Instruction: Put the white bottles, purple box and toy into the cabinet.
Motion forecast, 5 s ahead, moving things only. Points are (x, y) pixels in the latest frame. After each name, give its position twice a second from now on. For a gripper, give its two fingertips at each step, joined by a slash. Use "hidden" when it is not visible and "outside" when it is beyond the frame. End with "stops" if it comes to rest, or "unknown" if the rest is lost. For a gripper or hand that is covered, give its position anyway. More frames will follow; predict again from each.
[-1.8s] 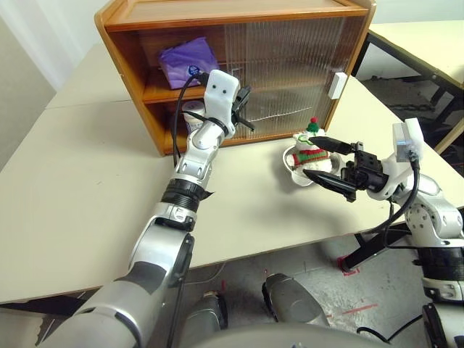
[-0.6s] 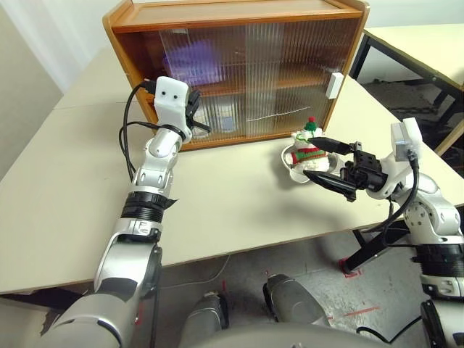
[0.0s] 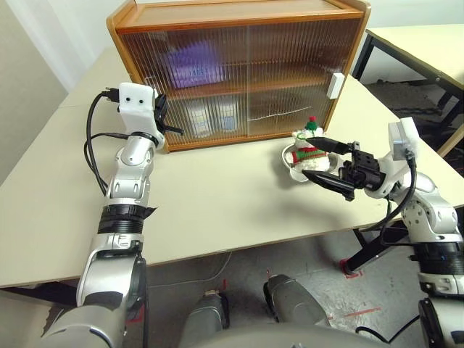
ribbed glass sliding door: (196, 89) (201, 88) (204, 87) stops
cracked ribbed glass sliding door: (294, 82) (303, 82) (311, 82) (312, 83) (312, 83) (311, 83) (310, 83) (296, 83) (273, 84) (249, 86) (226, 86)
white plush toy with green hat: (310, 150) (317, 153) (322, 158) (323, 160) stops
steel bowl with tab handles: (310, 161) (318, 165) (325, 170) (326, 172) stops
left gripper: (144, 92)/(165, 94) (151, 94)/(172, 97) (168, 120)/(188, 137) (176, 147)/(196, 174) (180, 151)/(200, 179) (180, 151)/(200, 179) (180, 151)/(200, 178) (179, 153)/(199, 181) (178, 156)/(198, 184) (178, 158)/(197, 186) (176, 159)/(196, 187)
right gripper: (305, 139)/(301, 171) (305, 140)/(301, 171) (336, 129)/(333, 141) (364, 108)/(362, 111) (372, 86)/(370, 89) (364, 86)/(362, 89) (363, 90)/(362, 93) (348, 89)/(347, 93) (324, 87)/(322, 91) (299, 86)/(297, 89) (277, 86)/(276, 89)

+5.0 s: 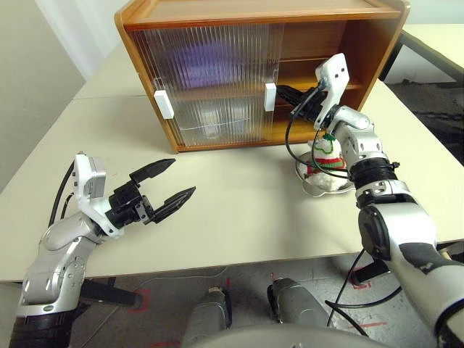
cracked ribbed glass sliding door: (226, 86) (227, 86) (233, 86) (234, 86) (235, 86) stops
white plush toy with green hat: (325, 162) (325, 162) (330, 163) (331, 164) (333, 165) (334, 165) (336, 158) (328, 100) (330, 69) (329, 60) (326, 55)
steel bowl with tab handles: (328, 173) (328, 173) (333, 175) (334, 176) (336, 176) stops
left gripper: (176, 159)/(196, 187) (175, 159)/(196, 186) (178, 155)/(198, 183) (178, 154)/(198, 182) (178, 154)/(199, 181) (177, 154)/(197, 181) (176, 153)/(196, 180) (178, 153)/(199, 180) (184, 147)/(204, 178) (184, 151)/(203, 183) (183, 155)/(201, 186)
right gripper: (277, 86)/(276, 89) (281, 83)/(278, 88) (354, 107)/(336, 122) (347, 135)/(332, 147) (339, 159)/(324, 167) (335, 160)/(326, 166) (336, 154)/(331, 158) (329, 96)/(324, 99) (333, 64)/(328, 67) (333, 55)/(327, 59) (333, 51)/(325, 57)

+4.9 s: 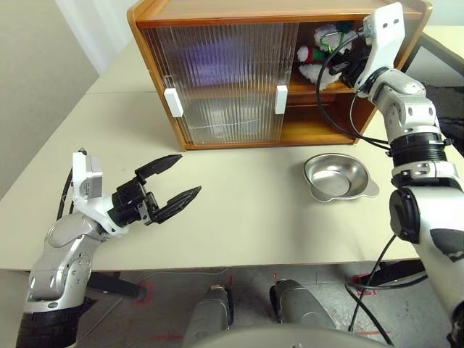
white plush toy with green hat: (326, 55) (326, 53) (325, 51) (327, 52) (328, 52) (330, 52) (331, 52) (332, 52) (333, 55) (334, 58) (335, 60)
steel bowl with tab handles: (338, 177) (339, 177) (340, 178) (342, 179) (342, 179) (342, 179) (341, 179) (340, 178) (334, 162) (327, 144) (322, 128)
right gripper: (331, 51)/(325, 56) (342, 50)/(326, 60) (354, 48)/(328, 64) (371, 93)/(354, 104) (387, 152)/(383, 156) (388, 176)/(387, 178) (380, 180)/(379, 182) (372, 183)/(371, 186) (363, 168)/(362, 170) (352, 152)/(351, 154) (343, 137)/(342, 139)

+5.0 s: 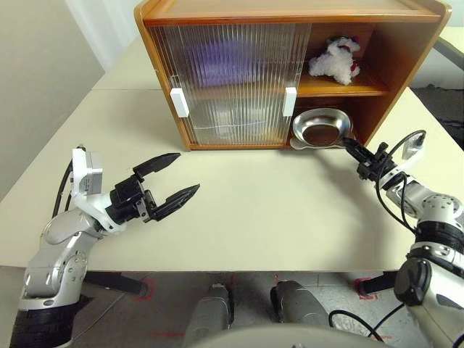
ribbed glass sliding door: (221, 85) (220, 85) (219, 86) (219, 86) (220, 85) (216, 85) (213, 86) (213, 86) (210, 86) (214, 85) (221, 84)
cracked ribbed glass sliding door: (246, 85) (246, 85) (246, 85) (244, 85) (246, 85) (243, 85) (242, 85) (241, 85) (238, 85) (247, 85) (269, 85)
steel bowl with tab handles: (322, 128) (320, 123) (318, 117) (312, 112) (314, 113) (312, 114) (311, 114) (310, 114) (306, 114) (308, 114) (311, 114)
right gripper: (343, 137)/(342, 139) (338, 131)/(337, 133) (333, 125)/(331, 128) (327, 122)/(325, 124) (323, 123)/(321, 126) (316, 136)/(315, 139) (287, 127)/(285, 129) (263, 102)/(262, 105) (263, 102)/(262, 105) (273, 99)/(271, 102) (295, 97)/(293, 99)

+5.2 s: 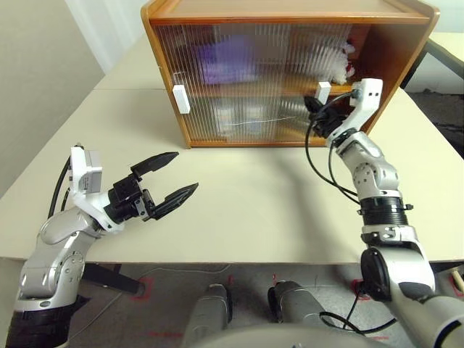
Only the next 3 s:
ribbed glass sliding door: (223, 84) (218, 84) (215, 83) (204, 86) (204, 87) (213, 79) (216, 75)
cracked ribbed glass sliding door: (278, 85) (302, 83) (328, 82) (324, 82) (324, 84) (338, 79) (343, 77)
white plush toy with green hat: (331, 62) (327, 58) (325, 56) (318, 55) (318, 57) (331, 51) (336, 49)
steel bowl with tab handles: (312, 114) (309, 112) (306, 111) (299, 111) (299, 113) (310, 109) (314, 108)
left gripper: (179, 153)/(199, 183) (179, 152)/(199, 183) (180, 150)/(199, 181) (178, 150)/(198, 181) (134, 162)/(162, 175) (73, 173)/(110, 173) (49, 178)/(90, 174)
right gripper: (305, 96)/(304, 99) (331, 93)/(329, 96) (360, 91)/(359, 94) (334, 100)/(333, 103) (353, 130)/(347, 138) (408, 136)/(388, 142) (434, 138)/(409, 143)

